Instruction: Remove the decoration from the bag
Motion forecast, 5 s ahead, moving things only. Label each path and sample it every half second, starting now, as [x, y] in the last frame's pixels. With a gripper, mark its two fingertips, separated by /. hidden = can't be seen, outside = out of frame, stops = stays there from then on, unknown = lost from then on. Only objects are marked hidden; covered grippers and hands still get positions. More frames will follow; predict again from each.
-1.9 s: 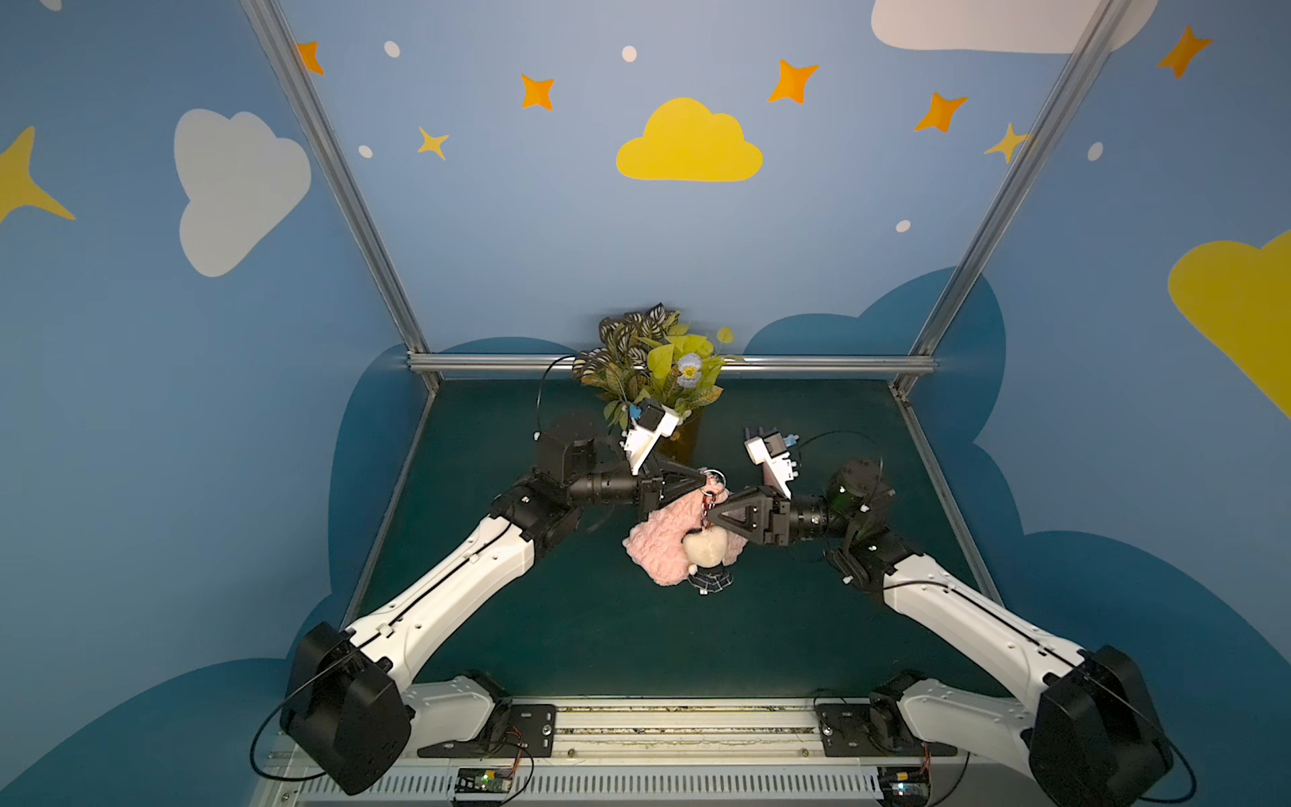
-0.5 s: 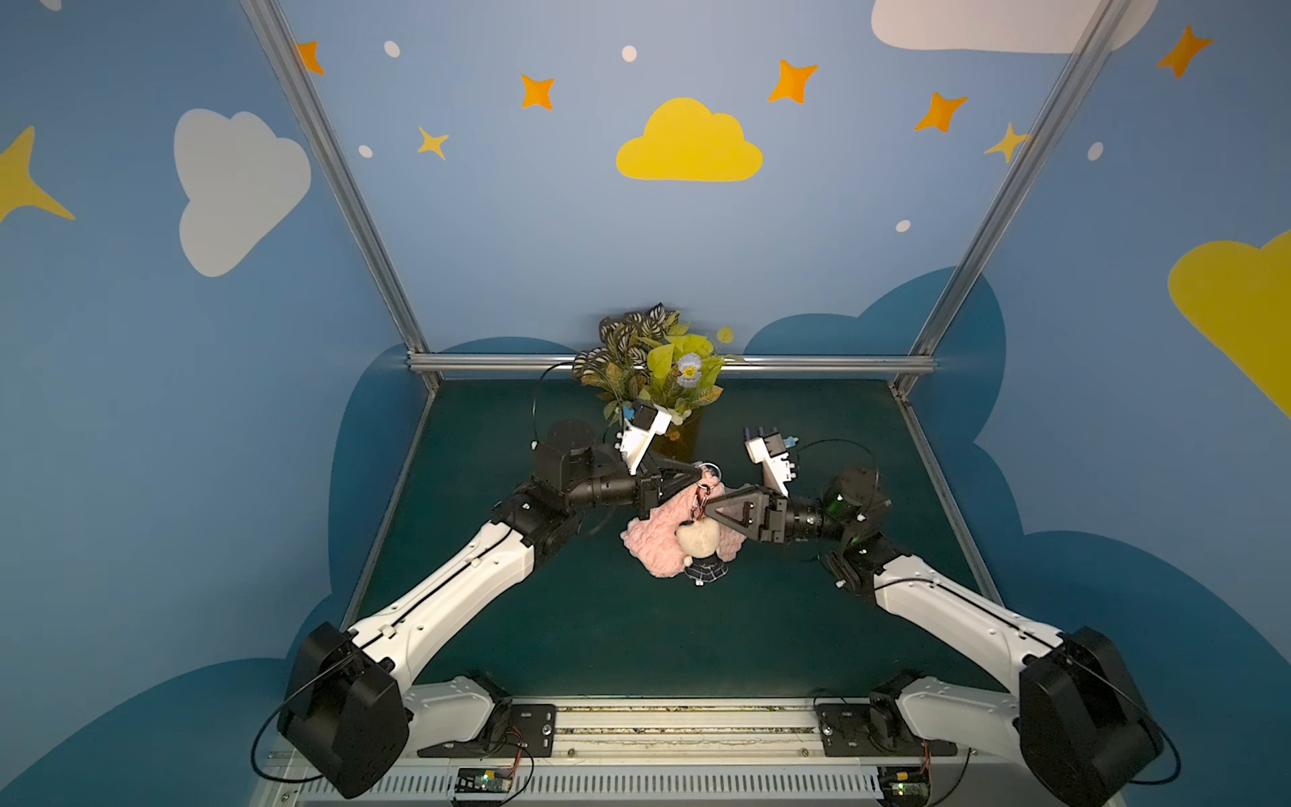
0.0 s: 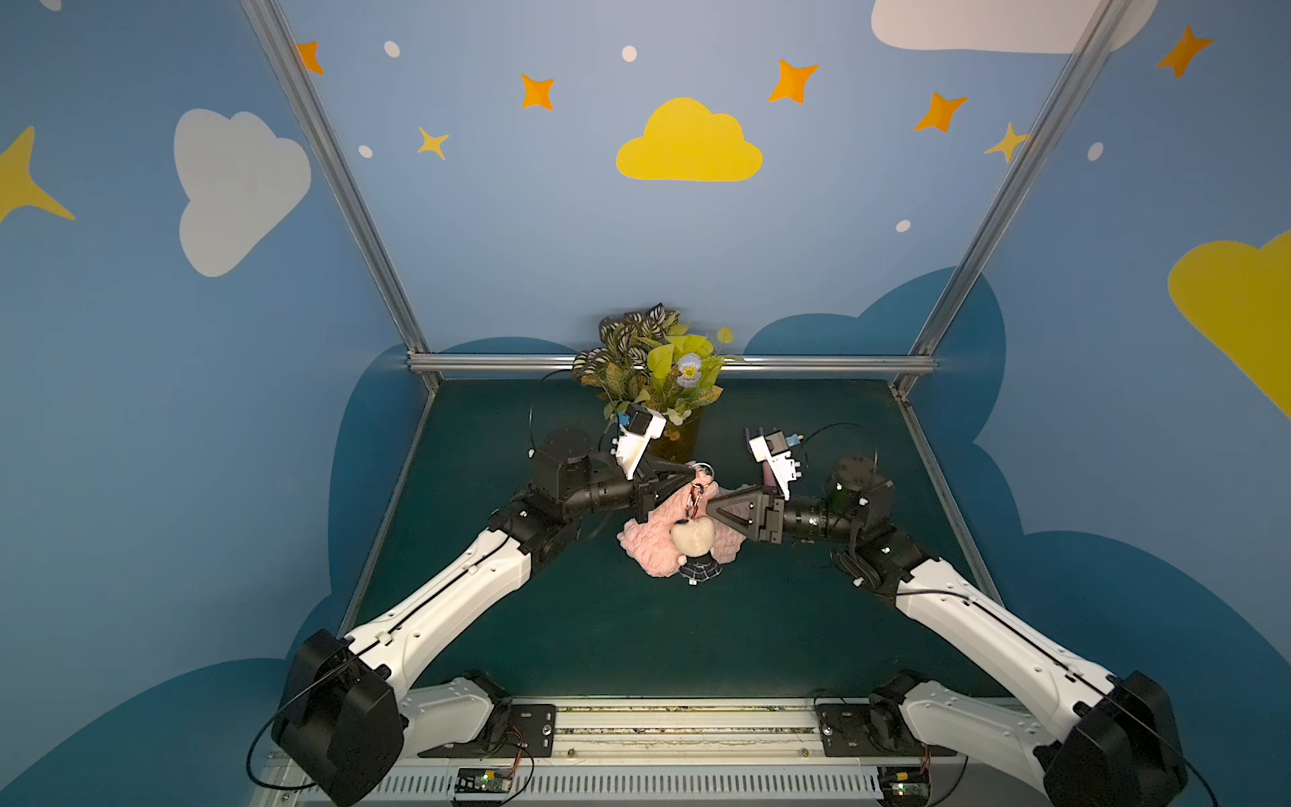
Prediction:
pink knitted bag: [678, 529] [678, 527] [677, 523] [676, 512] [676, 504] [679, 501] [682, 498] [682, 498] [682, 494] [682, 494] [672, 508]
small doll keychain with carabiner: [694, 543] [698, 543] [700, 539] [701, 529] [701, 520] [699, 516] [696, 512] [696, 512] [694, 504] [694, 504] [700, 523]
left gripper: [696, 470]/[696, 476] [700, 470]/[700, 475] [702, 466]/[702, 470] [701, 456]/[701, 460] [700, 447]/[700, 451] [700, 442]/[700, 447] [700, 438]/[700, 444] [700, 438]/[700, 444] [700, 434]/[700, 440] [700, 434]/[700, 440] [694, 452]/[694, 458]
right gripper: [708, 502]/[708, 508] [703, 500]/[703, 506] [699, 495]/[699, 501] [697, 485]/[697, 492] [696, 477]/[696, 483] [697, 474]/[697, 480] [698, 470]/[698, 476] [698, 470]/[698, 476] [696, 464]/[696, 470] [696, 464]/[696, 470] [704, 478]/[704, 484]

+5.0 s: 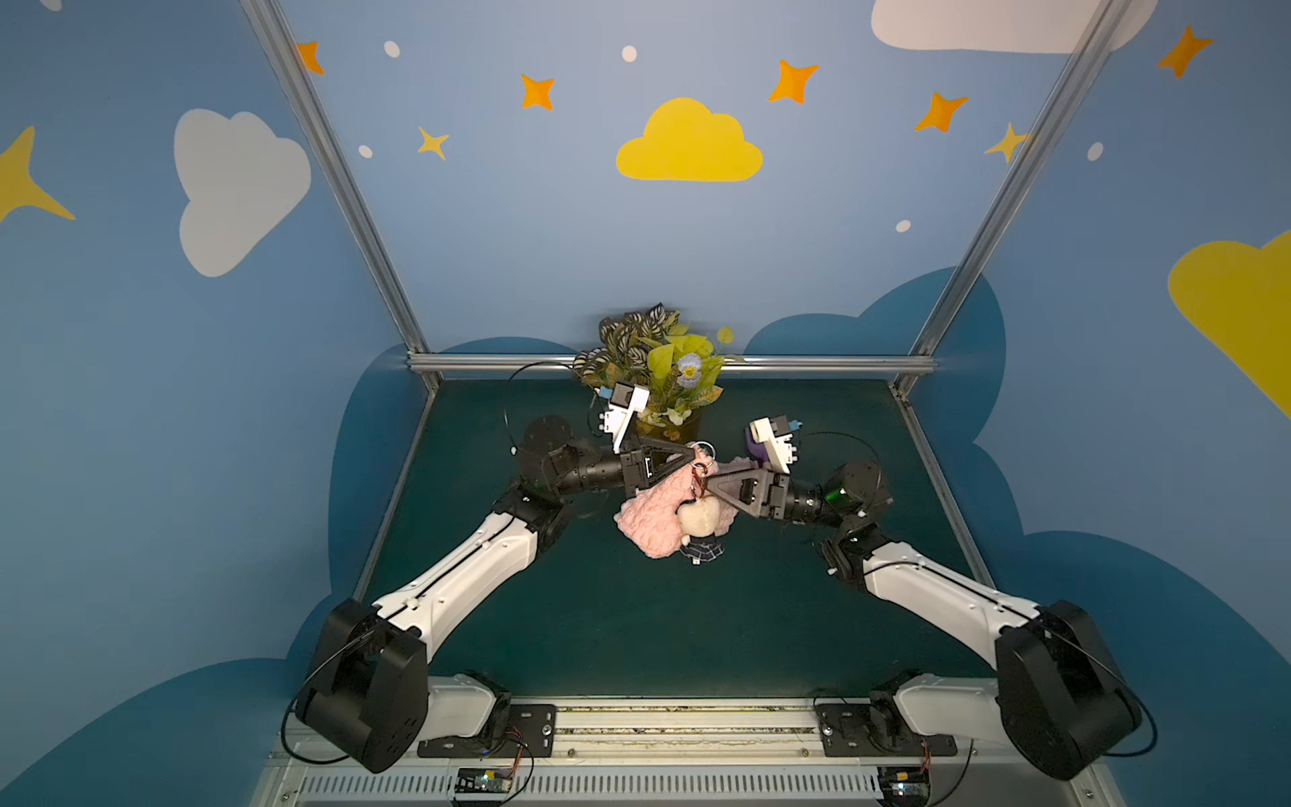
pink knitted bag: [672, 508] [674, 523] [684, 518] [687, 492] [684, 480] [695, 488] stops
small doll keychain with carabiner: [700, 523] [700, 537] [704, 533] [695, 510] [709, 500] [707, 503] [698, 496] [693, 500] [690, 500] stops
left gripper: [694, 452]/[694, 458] [700, 470]/[700, 476] [706, 460]/[706, 466] [708, 438]/[708, 442] [708, 426]/[708, 432] [711, 424]/[711, 430] stops
right gripper: [704, 478]/[704, 484] [716, 504]/[716, 512] [716, 496]/[716, 502] [708, 477]/[708, 483] [710, 453]/[710, 459] [713, 451]/[713, 457] [711, 449]/[711, 455] [703, 462]/[703, 468] [700, 465]/[700, 471] [701, 454]/[701, 460] [698, 454]/[698, 460]

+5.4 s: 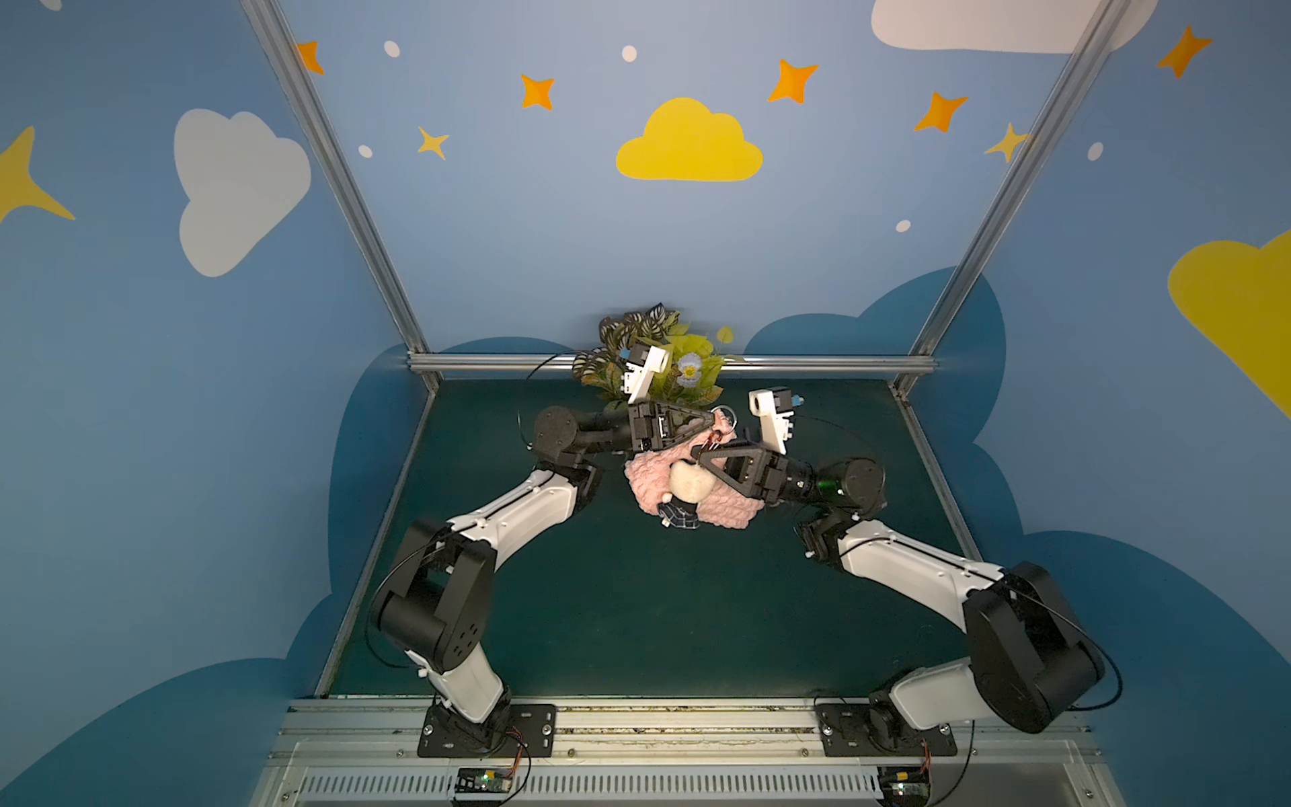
pink knitted bag: [696, 478] [698, 478] [700, 478] [700, 478] [692, 478] [690, 482] [687, 487] [683, 498] [685, 505] stops
small doll keychain with carabiner: [688, 488] [690, 485] [694, 483] [700, 484] [708, 490] [701, 492] [696, 498] [699, 513] stops
left gripper: [716, 416]/[716, 422] [718, 412]/[718, 418] [720, 411]/[720, 417] [722, 411]/[722, 417] [720, 416]/[720, 422] [717, 422]/[717, 428] [714, 432]/[714, 438] [713, 449]/[713, 455] [707, 452]/[707, 458] [700, 452]/[700, 458] [696, 452]/[696, 458]
right gripper: [696, 454]/[696, 460] [698, 449]/[698, 455] [701, 446]/[701, 452] [705, 445]/[705, 451] [710, 450]/[710, 456] [703, 456]/[703, 462] [699, 463]/[699, 469] [708, 480]/[708, 486] [727, 501]/[727, 508] [711, 496]/[711, 504] [720, 482]/[720, 490]

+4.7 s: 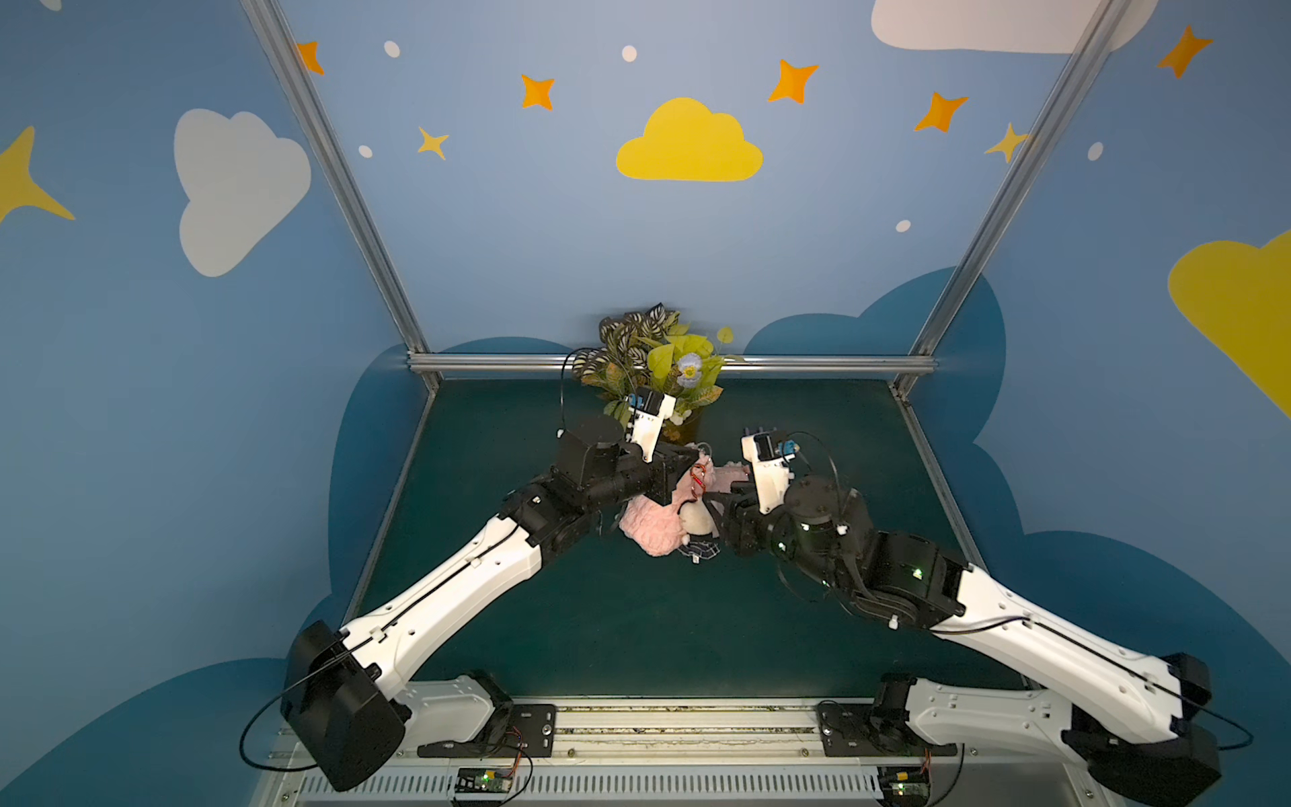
pink knitted bag: [678, 506] [676, 506] [664, 487] [665, 482] [667, 482] [669, 482] [680, 484] stops
small doll keychain with carabiner: [698, 525] [694, 521] [670, 498] [669, 493] [672, 488] [675, 484] [681, 492] stops
left gripper: [698, 452]/[698, 458] [694, 452]/[694, 458] [676, 425]/[676, 431] [677, 418]/[677, 424] [681, 419]/[681, 425] [684, 419]/[684, 425] stops
right gripper: [704, 494]/[704, 502] [730, 474]/[730, 482] [712, 460]/[712, 466] [696, 456]/[696, 462] stops

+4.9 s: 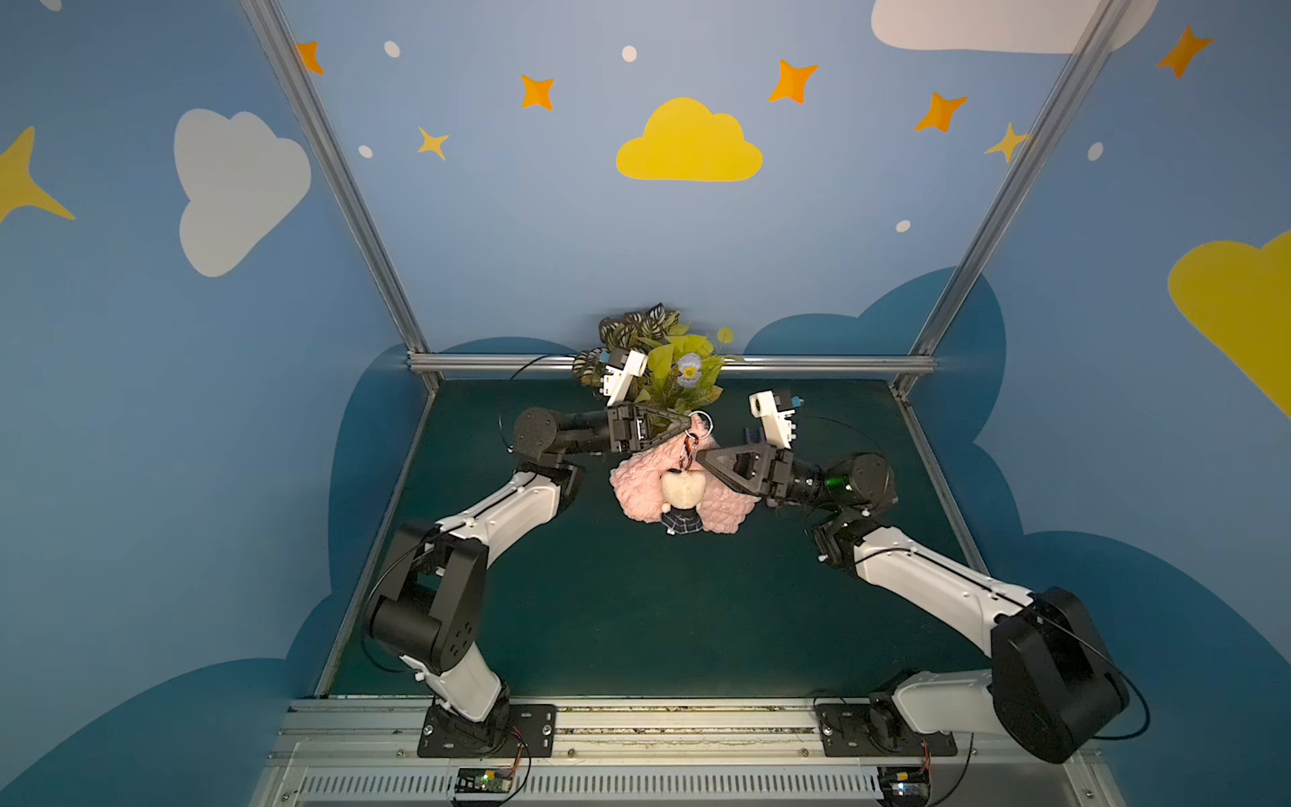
pink knitted bag: [684, 484] [680, 484] [678, 476] [681, 479] [687, 468] [692, 458] stops
small doll keychain with carabiner: [682, 494] [678, 494] [682, 488] [685, 488] [691, 476] [696, 466] [702, 460] [702, 456] [703, 454] [705, 458] [709, 463]
left gripper: [692, 420]/[692, 426] [692, 420]/[692, 426] [694, 418]/[694, 424] [697, 416]/[697, 422] [702, 401]/[702, 407] [706, 388]/[706, 394] stops
right gripper: [696, 452]/[696, 458] [690, 446]/[690, 452] [684, 440]/[684, 446] [679, 440]/[679, 446] [684, 431]/[684, 438] [691, 420]/[691, 428] [699, 408]/[699, 416] [700, 404]/[704, 413] [699, 401]/[705, 412] [696, 406]/[701, 415] [703, 412]/[706, 419]

